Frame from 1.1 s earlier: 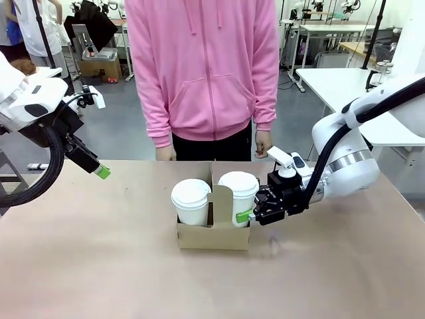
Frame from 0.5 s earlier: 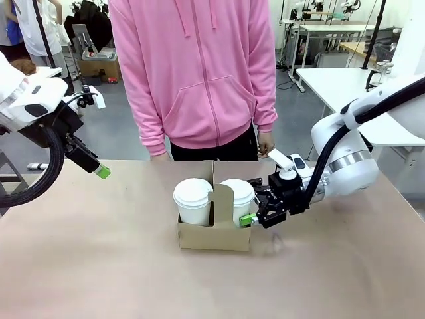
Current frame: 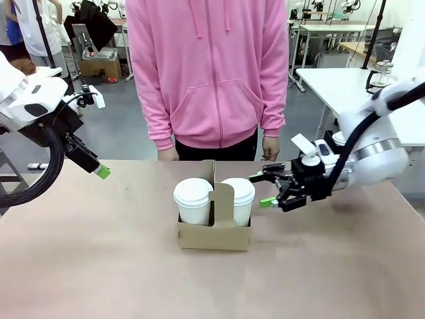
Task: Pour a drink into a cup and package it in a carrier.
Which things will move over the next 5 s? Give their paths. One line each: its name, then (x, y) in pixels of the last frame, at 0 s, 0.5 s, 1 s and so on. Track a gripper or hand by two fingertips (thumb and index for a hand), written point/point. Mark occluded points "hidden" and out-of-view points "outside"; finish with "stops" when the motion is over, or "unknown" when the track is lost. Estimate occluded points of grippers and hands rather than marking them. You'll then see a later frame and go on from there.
white lidded paper cup: (236, 207) (236, 207) (236, 207) (236, 207) (236, 207) (238, 202) (262, 139) (317, 91) (360, 84) (381, 82) (382, 82)
white lidded paper cup: (194, 207) (194, 207) (194, 207) (194, 207) (194, 207) (197, 201) (242, 140) (328, 93) hidden hidden hidden
brown cardboard cup carrier: (214, 215) (214, 215) (214, 215) (214, 215) (214, 215) (216, 210) (249, 146) (321, 97) (369, 88) (388, 86) (388, 85)
hand on the left: (177, 161)/(172, 167) (183, 159)/(178, 163) (187, 159)/(181, 163) (200, 166)/(195, 170) (214, 173)/(208, 178) (224, 171)/(218, 176) (265, 109)/(261, 113) (335, 64)/(332, 69) (382, 60)/(383, 64) (399, 67)/(404, 69) (364, 95)/(364, 98)
hand on the right: (266, 158)/(262, 160) (270, 159)/(274, 163) (272, 159)/(276, 163) (267, 152)/(269, 155) (263, 145)/(261, 148) (254, 136)/(251, 138) outside outside outside outside outside
robot's right gripper: (251, 181)/(260, 202) (328, 167)/(330, 182) (379, 169)/(374, 181) stops

